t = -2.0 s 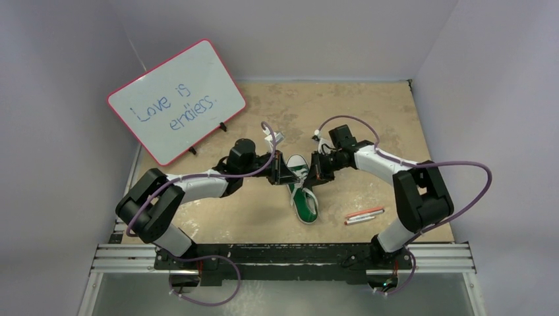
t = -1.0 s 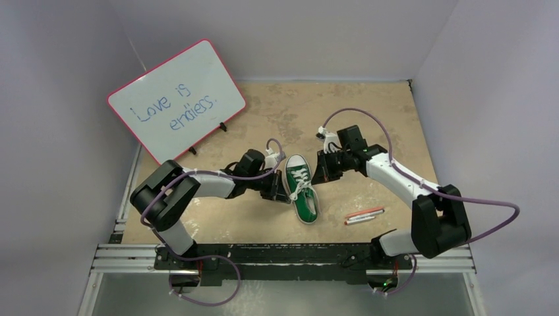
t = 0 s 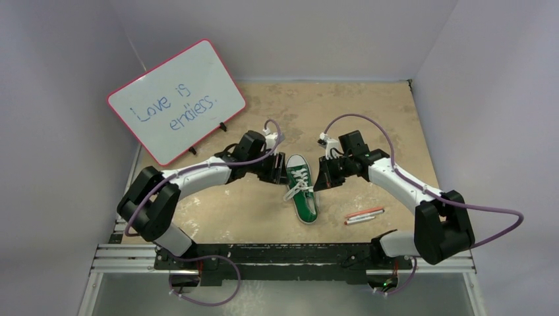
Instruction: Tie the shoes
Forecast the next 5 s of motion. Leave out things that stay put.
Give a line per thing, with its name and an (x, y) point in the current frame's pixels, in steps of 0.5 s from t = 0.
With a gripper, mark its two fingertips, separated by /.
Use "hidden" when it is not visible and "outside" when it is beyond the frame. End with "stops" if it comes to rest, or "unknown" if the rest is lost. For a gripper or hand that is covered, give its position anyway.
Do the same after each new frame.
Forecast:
robot's left gripper: (283, 181)/(290, 182) (301, 177)/(307, 178) (303, 184)/(305, 184) (301, 186)/(305, 187) (302, 192)/(306, 193) (303, 191)/(303, 191) (300, 184)/(301, 184) (300, 181)/(300, 181) (303, 178)/(303, 179) (300, 179)/(300, 180) (300, 173)/(300, 174)
robot's right gripper: (314, 189)/(314, 189) (314, 189)/(314, 189) (313, 190)/(313, 190) (311, 190)/(311, 190) (311, 190)/(311, 190) (311, 190)/(311, 190) (307, 179)/(310, 178) (304, 177)/(304, 177) (302, 177)/(302, 177) (301, 179)/(301, 179) (304, 176)/(305, 176)

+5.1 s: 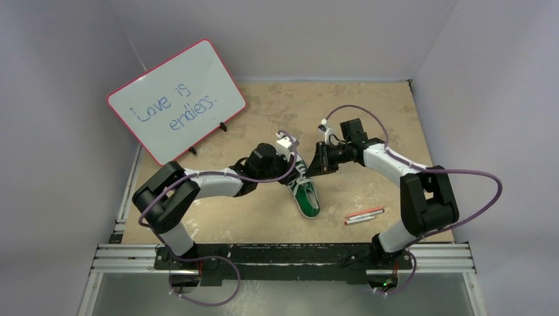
robot's left gripper: (300, 174)/(300, 174) (299, 173)/(299, 173) (301, 171)/(301, 172) (301, 173)/(302, 173) (302, 173)/(303, 173) (302, 174)/(303, 174) (289, 168)/(294, 170) (286, 178)/(295, 181) (289, 187)/(289, 187) (285, 196)/(286, 196) (279, 199)/(280, 199)
robot's right gripper: (305, 175)/(307, 175) (306, 174)/(307, 174) (305, 172)/(307, 172) (304, 171)/(306, 172) (302, 172)/(303, 173) (302, 175)/(302, 175) (304, 172)/(304, 172) (305, 171)/(305, 171) (307, 170)/(307, 170) (320, 167)/(320, 167) (336, 161)/(336, 161)

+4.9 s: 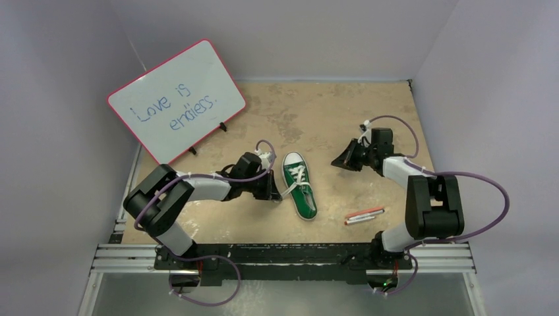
robot's left gripper: (280, 198)/(281, 198) (280, 199)/(280, 199) (280, 200)/(281, 200) (281, 200)/(281, 201) (281, 201)/(282, 201) (281, 201)/(282, 201) (281, 201)/(282, 201) (281, 199)/(282, 199) (279, 200)/(280, 200) (278, 200)/(279, 200) (264, 188)/(277, 190)
robot's right gripper: (332, 163)/(332, 163) (314, 156)/(319, 158) (303, 168)/(306, 170) (301, 162)/(304, 163) (298, 172)/(300, 173) (298, 171)/(299, 172) (304, 160)/(304, 160) (316, 160)/(316, 160) (323, 164)/(323, 164) (326, 164)/(326, 164) (326, 140)/(339, 143)

